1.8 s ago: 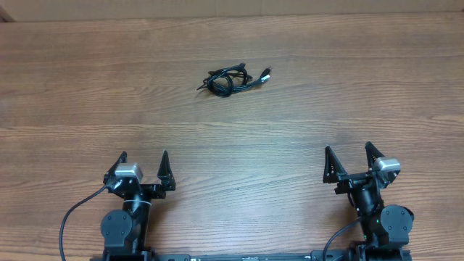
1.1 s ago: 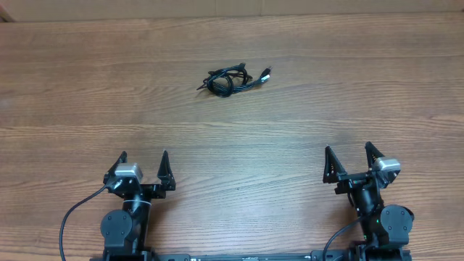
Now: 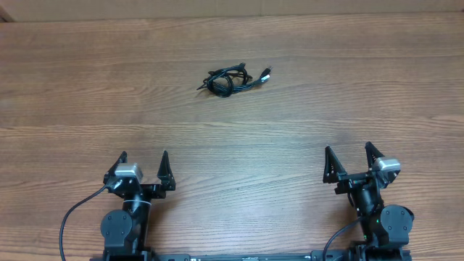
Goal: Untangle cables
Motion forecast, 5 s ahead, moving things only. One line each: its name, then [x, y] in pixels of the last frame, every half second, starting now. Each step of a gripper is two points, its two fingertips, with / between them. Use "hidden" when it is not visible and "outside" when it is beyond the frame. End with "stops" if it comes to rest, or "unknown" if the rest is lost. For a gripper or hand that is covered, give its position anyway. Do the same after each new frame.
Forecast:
robot's left gripper: [128, 153]/[165, 152] [128, 153]/[165, 152] [128, 153]/[165, 152] [128, 153]/[165, 152] [130, 153]/[166, 152] [130, 157]/[166, 155] [134, 157]/[169, 154] [144, 152]/[177, 149] [154, 154]/[186, 153] [177, 144]/[208, 154] [178, 141]/[208, 151]

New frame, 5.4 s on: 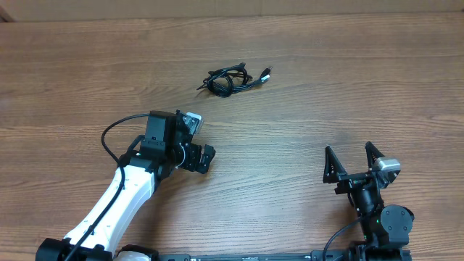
robot's left gripper: [184, 143]/[214, 153] [178, 163]/[209, 171] [181, 155]/[214, 164] [182, 156]/[216, 165] [183, 155]/[216, 163] stops

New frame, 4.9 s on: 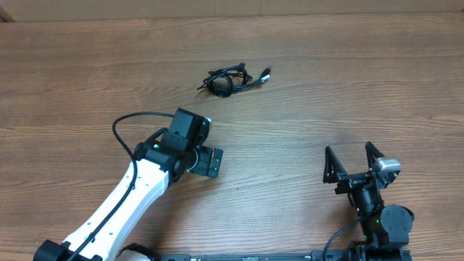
tangled black cable bundle: [232, 80] [232, 80] [232, 80] [232, 80] [232, 80] [232, 80] [232, 80] [232, 80] [233, 80] [229, 89] [220, 111]
robot's left gripper: [184, 153]/[218, 161] [185, 153]/[218, 161] [204, 139]/[238, 153] [199, 110]/[234, 124] [211, 91]/[239, 115] [193, 82]/[223, 103] [202, 77]/[229, 97] [212, 70]/[232, 93] [217, 81]/[217, 81] [204, 81]/[204, 81] [202, 123]/[202, 123]

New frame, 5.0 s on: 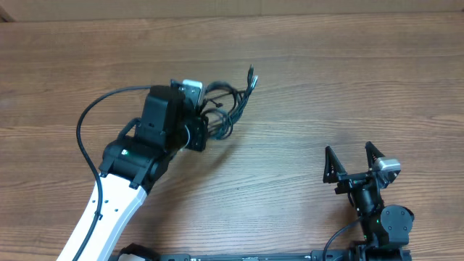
tangled black cable bundle: [220, 109] [219, 125] [219, 124] [220, 124] [222, 125] [229, 131] [234, 134] [237, 134] stops
robot's left gripper: [202, 120]/[202, 120] [204, 135]/[204, 135] [204, 135]/[204, 135] [205, 133]/[205, 133] [205, 133]/[205, 133] [218, 140]/[218, 140] [222, 142]/[223, 142] stops

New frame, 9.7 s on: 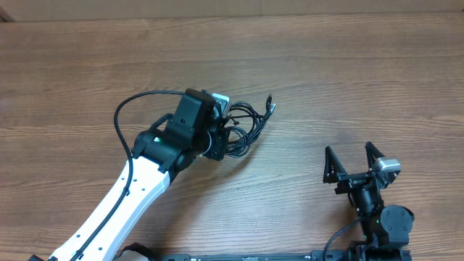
tangled black cable bundle: [237, 128] [237, 128] [236, 132] [233, 132] [233, 132] [233, 131] [233, 130] [239, 139] [253, 145] [265, 143] [271, 142]
robot's left gripper: [222, 135]/[222, 135] [222, 135]/[222, 135] [220, 138]/[220, 138] [217, 138]/[217, 138] [217, 138]/[217, 138] [217, 138]/[217, 138] [218, 136]/[218, 136] [222, 142]/[222, 142] [233, 146]/[233, 146] [244, 143]/[245, 143] [252, 145]/[252, 145]
robot's right gripper: [329, 148]/[365, 143] [329, 148]/[365, 143] [329, 148]/[365, 143] [329, 148]/[365, 143] [329, 148]/[365, 143] [329, 148]/[365, 143] [329, 148]/[365, 143] [332, 147]/[369, 144] [332, 146]/[366, 144] [337, 143]/[350, 148] [331, 148]/[338, 145]

